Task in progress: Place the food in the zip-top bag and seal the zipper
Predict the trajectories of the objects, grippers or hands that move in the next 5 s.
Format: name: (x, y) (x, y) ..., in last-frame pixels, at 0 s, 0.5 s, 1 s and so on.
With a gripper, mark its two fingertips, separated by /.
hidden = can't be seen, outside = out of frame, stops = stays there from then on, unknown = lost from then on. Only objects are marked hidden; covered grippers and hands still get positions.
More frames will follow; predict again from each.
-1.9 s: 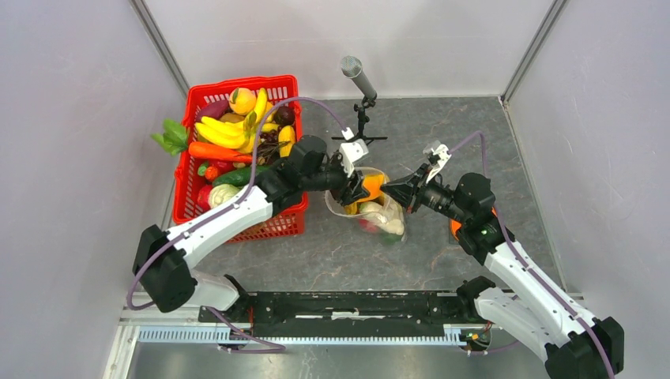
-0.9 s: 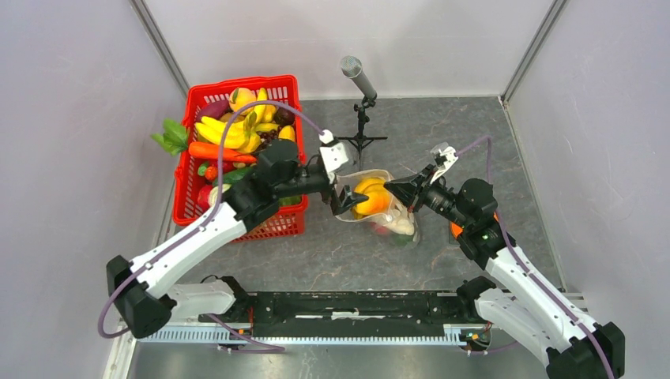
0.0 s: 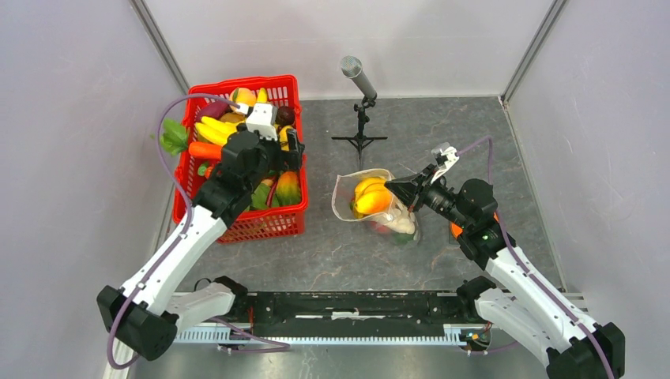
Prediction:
clear zip-top bag: (375, 205) (375, 205) (375, 205) (375, 205) (375, 205) (376, 207) (376, 208) (378, 211) (382, 214) (380, 217) (379, 220)
long yellow squash: (287, 146) (287, 147) (286, 147) (285, 143) (288, 142) (313, 156) (338, 171) (355, 183) (357, 192) stops
robot's left gripper: (273, 141)/(303, 145) (275, 134)/(298, 134) (276, 133)/(296, 133) (283, 135)/(296, 137) (277, 121)/(290, 124) (340, 156)/(348, 164) (354, 165)/(363, 177) (359, 176)/(366, 190) (361, 180)/(368, 201) (360, 182)/(363, 190) (360, 179)/(368, 196)

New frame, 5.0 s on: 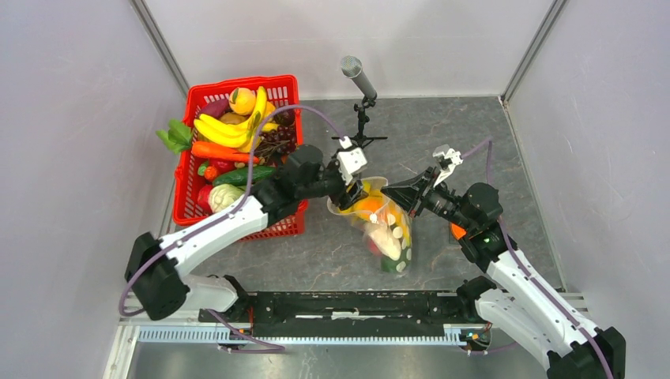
clear zip-top bag: (379, 220) (377, 221) (379, 220) (381, 217) (382, 215) (384, 215) (381, 215) (378, 215) (372, 210) (361, 199) (356, 192)
long yellow squash: (357, 196) (349, 208) (349, 215) (351, 216) (352, 213) (354, 213) (353, 210) (351, 207) (349, 204) (348, 198) (345, 192)
orange mango: (370, 208) (371, 212) (375, 214) (377, 212) (379, 210) (380, 210) (377, 210) (375, 210) (373, 209) (370, 203) (367, 195)
robot's left gripper: (359, 176)/(368, 194) (342, 168)/(358, 191) (339, 183)/(348, 200) (339, 188)/(347, 204) (338, 189)/(346, 210) (341, 195)/(346, 206) (346, 192)/(349, 198) (351, 189)/(353, 193) (349, 189)/(349, 189) (345, 176)/(345, 176) (335, 169)/(335, 169)
robot's right gripper: (382, 187)/(382, 187) (381, 193)/(381, 193) (385, 192)/(385, 192) (387, 190)/(387, 190) (389, 188)/(389, 188) (389, 188)/(389, 188) (387, 188)/(387, 188) (385, 191)/(385, 191) (384, 191)/(384, 191) (386, 192)/(387, 190) (388, 195)/(401, 179)

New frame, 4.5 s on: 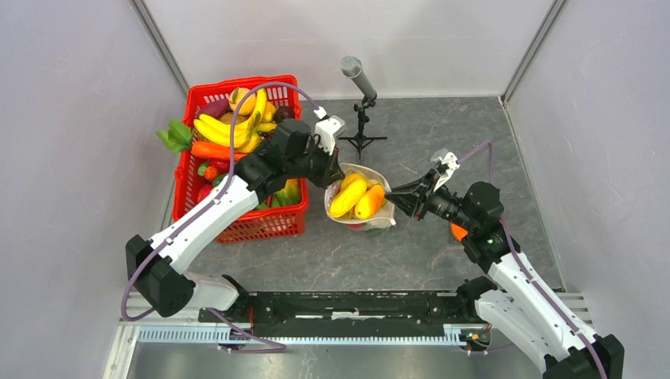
clear zip-top bag: (360, 198) (356, 192) (352, 186) stops
long yellow squash: (348, 198) (345, 191) (342, 185) stops
orange mango: (370, 202) (366, 194) (363, 186) stops
robot's left gripper: (344, 176)/(344, 176) (334, 168)/(334, 168) stops
robot's right gripper: (386, 193)/(388, 190) (390, 195)/(403, 178) (389, 218)/(400, 202) (387, 202)/(394, 192) (383, 200)/(389, 192) (379, 204)/(385, 195) (378, 198)/(385, 190) stops

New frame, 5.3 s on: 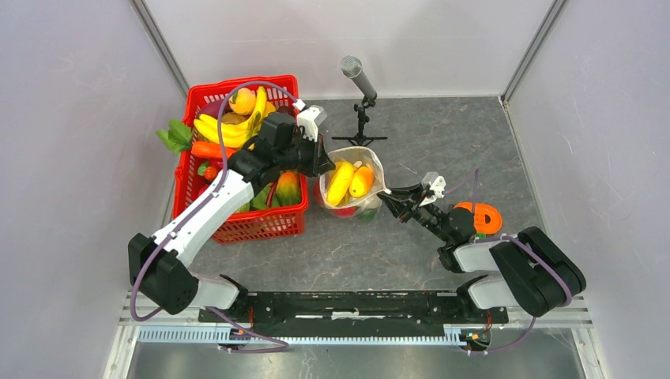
clear zip-top bag: (350, 182) (358, 183) (354, 189) (355, 191) (356, 193) (357, 193) (360, 196) (361, 199) stops
long yellow squash: (339, 183) (345, 184) (340, 184) (343, 194) (345, 201) (345, 202) (344, 203) (344, 204) (344, 206) stops
orange mango: (361, 182) (369, 177) (363, 183) (369, 187) (373, 189) (373, 189) hidden hidden hidden hidden hidden
robot's left gripper: (335, 166)/(335, 166) (336, 168)/(336, 168) (329, 169)/(329, 169) (321, 161)/(336, 168) (347, 148)/(357, 169) (395, 185)/(392, 211) (398, 192)/(395, 206) (396, 197)/(396, 199) (394, 198)/(394, 200) (396, 206)/(395, 208) (394, 206)/(394, 208)
robot's right gripper: (378, 191)/(381, 188) (386, 183)/(386, 183) (391, 195)/(391, 195) (390, 200)/(390, 200) (389, 197)/(389, 197) (389, 197)/(389, 197) (389, 197)/(389, 197) (389, 196)/(389, 196) (389, 199)/(389, 199) (386, 210)/(391, 199) (385, 203)/(385, 203)

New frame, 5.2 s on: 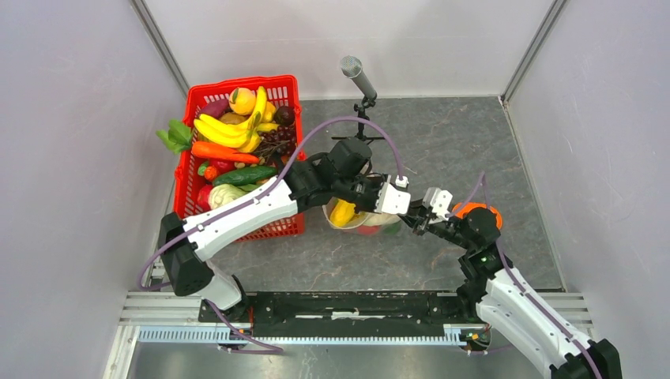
clear zip-top bag: (362, 204) (363, 209) (364, 214) (365, 217) (366, 216) (363, 218) (362, 220) (363, 221) stops
robot's left gripper: (394, 205)/(394, 207) (385, 201)/(385, 203) (381, 200)/(380, 202) (386, 202)/(385, 204) (384, 198)/(383, 200) (368, 195)/(367, 197) (370, 197)/(370, 199) (370, 203)/(370, 205) stops
robot's right gripper: (388, 203)/(388, 203) (390, 202)/(390, 202) (385, 208)/(393, 194) (384, 201)/(385, 197) (394, 196)/(394, 196) (402, 193)/(402, 193) (383, 202)/(394, 180) (379, 214)/(382, 194) (382, 213)/(387, 186) (386, 208)/(390, 179) (384, 209)/(384, 196)

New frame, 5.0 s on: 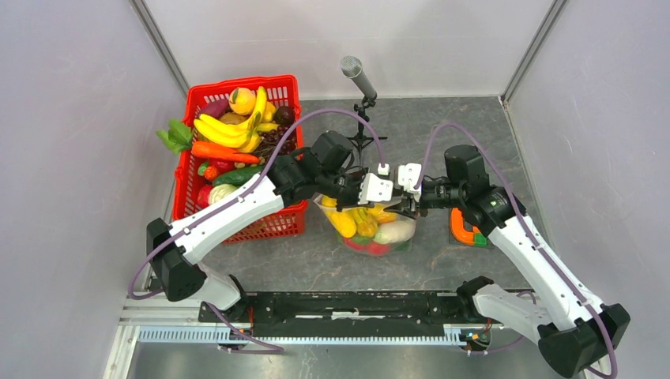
clear zip-top bag: (366, 223) (370, 225) (374, 225) (379, 225) (386, 226) (391, 228) (386, 227) (381, 224) (378, 225) stops
long yellow squash: (339, 218) (342, 216) (347, 217) (351, 218) (355, 221) (360, 229) (366, 233) (355, 216) (352, 220) (350, 224) (350, 225)
orange mango: (383, 213) (385, 214) (388, 215) (390, 216) (396, 216) (399, 216) (396, 213) (393, 213) stops
robot's left gripper: (375, 204)/(375, 206) (377, 194)/(375, 212) (346, 174)/(353, 202) (342, 200)/(346, 224) (343, 198)/(349, 221) (352, 214)/(354, 226) (360, 227)/(360, 227) (358, 197)/(358, 197) (351, 203)/(352, 208) (368, 185)/(372, 210) (384, 205)/(385, 213)
robot's right gripper: (384, 209)/(384, 196) (385, 210)/(385, 210) (394, 205)/(394, 205) (394, 204)/(394, 204) (394, 205)/(394, 205) (392, 203)/(392, 203) (394, 200)/(394, 200) (395, 199)/(395, 199) (390, 201)/(390, 201) stops

